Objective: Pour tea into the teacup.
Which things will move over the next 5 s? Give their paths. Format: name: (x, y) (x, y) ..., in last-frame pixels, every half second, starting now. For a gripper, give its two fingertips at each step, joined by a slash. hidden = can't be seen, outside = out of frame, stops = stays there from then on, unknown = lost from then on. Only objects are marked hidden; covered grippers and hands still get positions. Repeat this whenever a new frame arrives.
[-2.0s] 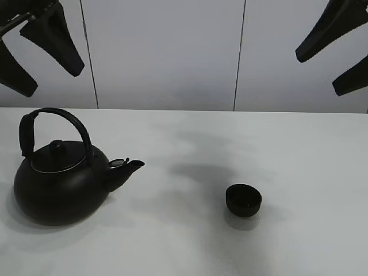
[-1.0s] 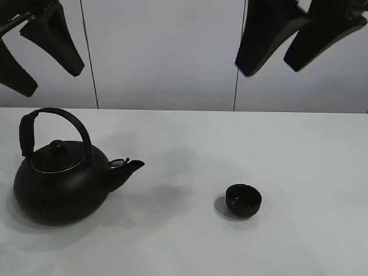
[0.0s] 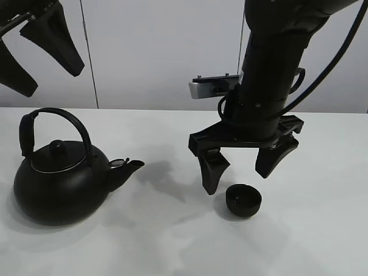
small black teacup: (243, 201) (243, 201) (243, 201) (238, 184) (230, 163) (192, 159) (176, 184) (168, 197) stops
right gripper: (210, 193)/(263, 176) (210, 203)/(262, 186) (209, 214)/(261, 196) (210, 196)/(255, 184) (211, 169)/(246, 163) (173, 165)/(207, 159) (160, 192)/(193, 185) (151, 206)/(184, 198) (153, 209)/(186, 200) (149, 206)/(189, 196) (157, 201)/(202, 187)

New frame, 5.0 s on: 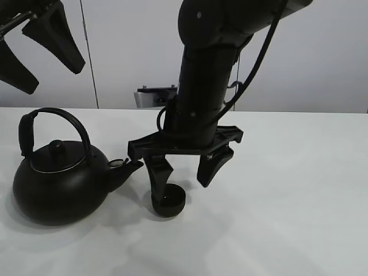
left gripper: (79, 71)/(33, 91) (79, 71)/(33, 91) (79, 71)/(33, 91) (79, 71)/(33, 91) (79, 71)/(33, 91) (80, 62)/(35, 82) (82, 52)/(38, 70) (84, 41)/(40, 59) outside outside outside
right gripper: (158, 201)/(204, 186) (279, 90)/(326, 79) outside outside outside outside outside outside outside outside outside

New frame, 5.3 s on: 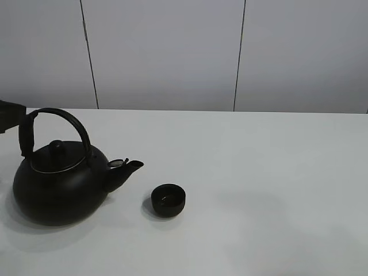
black teapot: (66, 174) (66, 174) (66, 174) (63, 174) (60, 174) (62, 169) (67, 160) (73, 152) (71, 149) (74, 156) (72, 155)
left gripper: (25, 112)/(17, 115) (40, 121)/(30, 122) (53, 133)/(41, 130) (48, 133)/(39, 129) (42, 132)/(36, 129) (42, 127)/(37, 124) (46, 119)/(41, 116) (50, 111)/(45, 108) (49, 108)/(44, 105) (56, 112)/(50, 108) (51, 113)/(46, 109)

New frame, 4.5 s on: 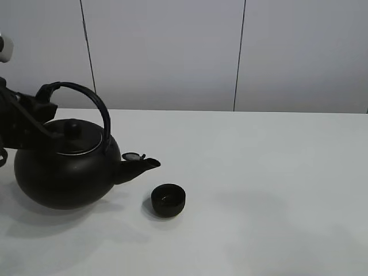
black teapot: (74, 156) (72, 155) (79, 156) (85, 156) (86, 157) (84, 160) (83, 160) (82, 160) (83, 160) (82, 159) (47, 174)
left gripper: (56, 112)/(51, 108) (51, 113)/(46, 109) (59, 116)/(53, 112) (66, 115)/(60, 111) (68, 115)/(62, 111) (69, 116)/(63, 112) (70, 116)/(64, 112) (70, 116)/(64, 112) (68, 116)/(62, 113) (56, 120)/(50, 116) (15, 136)/(10, 132)

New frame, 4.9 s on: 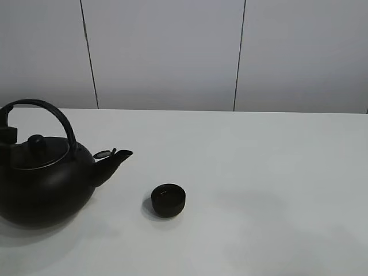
black teapot: (49, 173) (35, 177) (30, 179) (34, 183) stops
left gripper: (17, 135)/(11, 132) (5, 139)/(1, 135) (2, 139)/(0, 135) (7, 146)/(2, 142) (12, 145)/(3, 141) outside outside outside outside outside outside

